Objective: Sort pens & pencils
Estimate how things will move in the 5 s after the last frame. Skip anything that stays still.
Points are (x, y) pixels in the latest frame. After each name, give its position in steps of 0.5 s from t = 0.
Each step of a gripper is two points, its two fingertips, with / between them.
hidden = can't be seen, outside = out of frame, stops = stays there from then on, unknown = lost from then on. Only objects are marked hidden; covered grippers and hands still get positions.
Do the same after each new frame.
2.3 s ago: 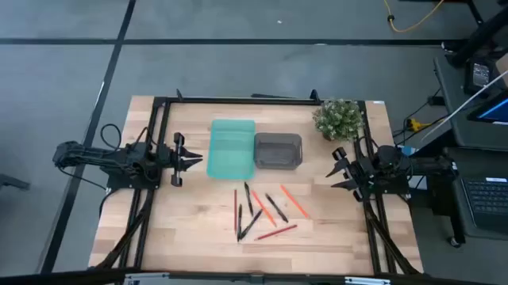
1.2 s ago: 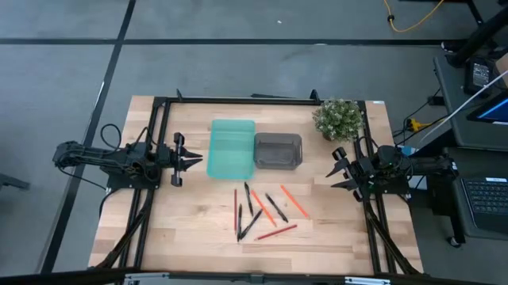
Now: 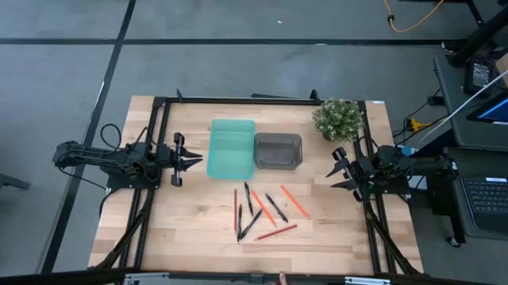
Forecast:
robot's left gripper: (203, 158)/(203, 160) (203, 158)/(203, 160) (203, 158)/(203, 160) (203, 158)/(203, 160) (203, 158)/(203, 160) (203, 158)/(203, 160) (203, 158)/(203, 160) (203, 158)/(203, 160) (205, 160)/(205, 162) (205, 164)/(204, 166) (205, 182)/(206, 184)
robot's right gripper: (331, 186)/(326, 177) (330, 186)/(326, 177) (330, 186)/(326, 177) (330, 186)/(326, 177) (330, 186)/(326, 177) (330, 186)/(326, 177) (330, 186)/(326, 177) (332, 185)/(326, 177) (325, 175)/(322, 167) (333, 177)/(327, 169) (310, 212)/(308, 205)

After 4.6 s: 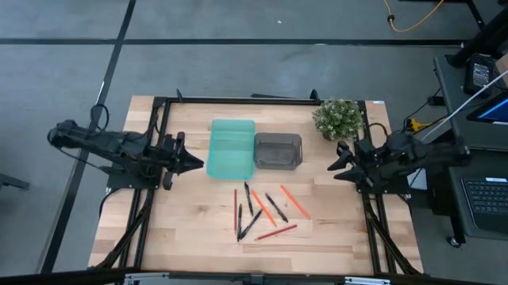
robot's left gripper: (205, 166)/(205, 168) (203, 184)/(204, 185) (201, 177)/(202, 179) (197, 174)/(198, 175) (197, 172)/(198, 173) (197, 174)/(198, 175) (197, 174)/(199, 176) (198, 174)/(199, 176) (198, 174)/(199, 176) (197, 174)/(199, 176) (196, 179)/(197, 180)
robot's right gripper: (332, 178)/(326, 171) (307, 217)/(307, 210) (303, 217)/(307, 210) (302, 205)/(307, 199) (297, 205)/(302, 200) (295, 207)/(301, 201) (297, 211)/(303, 206) (285, 216)/(289, 211) (278, 217)/(283, 212) (274, 216)/(278, 209) (275, 211)/(279, 204)

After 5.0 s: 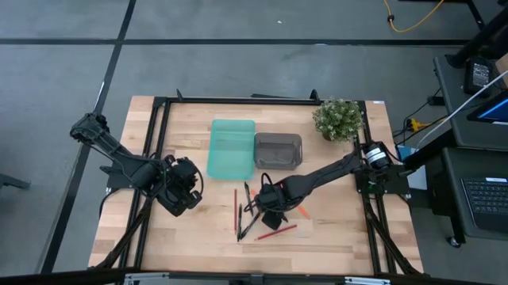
robot's right gripper: (275, 211)/(279, 204) (273, 209)/(279, 203) (272, 207)/(277, 201) (273, 208)/(279, 203) (273, 208)/(279, 203) (275, 209)/(281, 204) (278, 212)/(284, 206) (280, 211)/(283, 208) (280, 211)/(281, 210) (276, 214)/(278, 213) (280, 185)/(281, 183)

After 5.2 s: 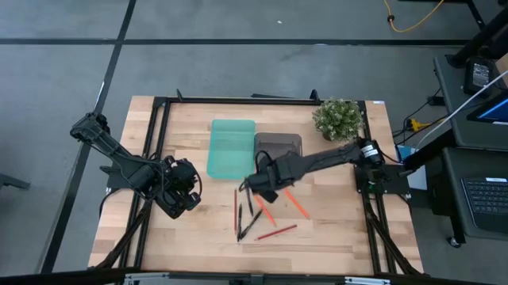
robot's right gripper: (278, 175)/(280, 173) (278, 148)/(279, 146) (283, 151)/(284, 149) (278, 156)/(280, 152) (273, 173)/(276, 167) (260, 217)/(262, 210) (261, 228)/(261, 221) (254, 229)/(253, 222) stops

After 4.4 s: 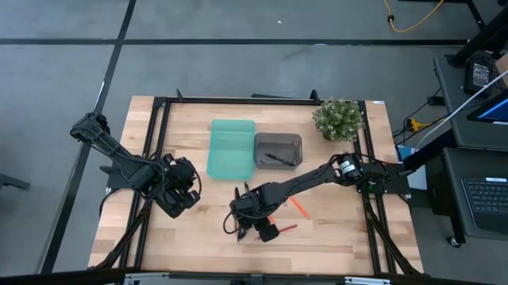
black pen: (251, 224) (251, 224) (251, 224) (251, 224) (248, 221) (247, 219) (247, 225) (248, 221) (248, 215) (248, 212) (250, 206)
robot's right gripper: (257, 227)/(253, 221) (255, 227)/(252, 220) (253, 227)/(250, 221) (253, 228)/(250, 222) (252, 227)/(250, 224) (251, 227)/(250, 225) (252, 230)/(252, 229) (254, 225)/(254, 223) (259, 213)/(258, 211) (257, 208)/(257, 207) (260, 201)/(260, 200)

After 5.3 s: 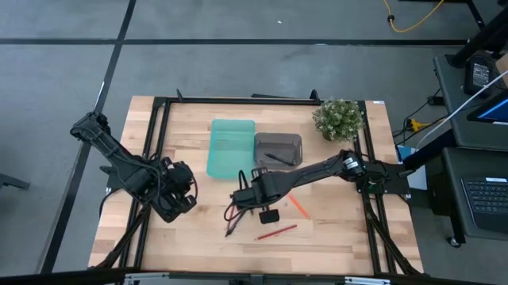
black pen: (253, 202) hidden (278, 154) (277, 152) (277, 153) stops
robot's left gripper: (192, 181)/(193, 183) (192, 182)/(193, 184) (192, 182)/(193, 184) (192, 182)/(193, 184) (192, 181)/(193, 183) (192, 181)/(193, 183) (192, 181)/(193, 183) (192, 181)/(193, 183) (191, 177)/(192, 179) (188, 161)/(189, 163) (188, 155)/(189, 157)
robot's right gripper: (262, 196)/(262, 194) (271, 172)/(271, 170) (279, 153)/(279, 152) (278, 148)/(278, 146) (278, 152)/(278, 150) (276, 156)/(277, 154) (276, 157)/(277, 152) (265, 189)/(265, 184) (249, 200)/(252, 196) (253, 196)/(257, 193) (251, 200)/(255, 197)

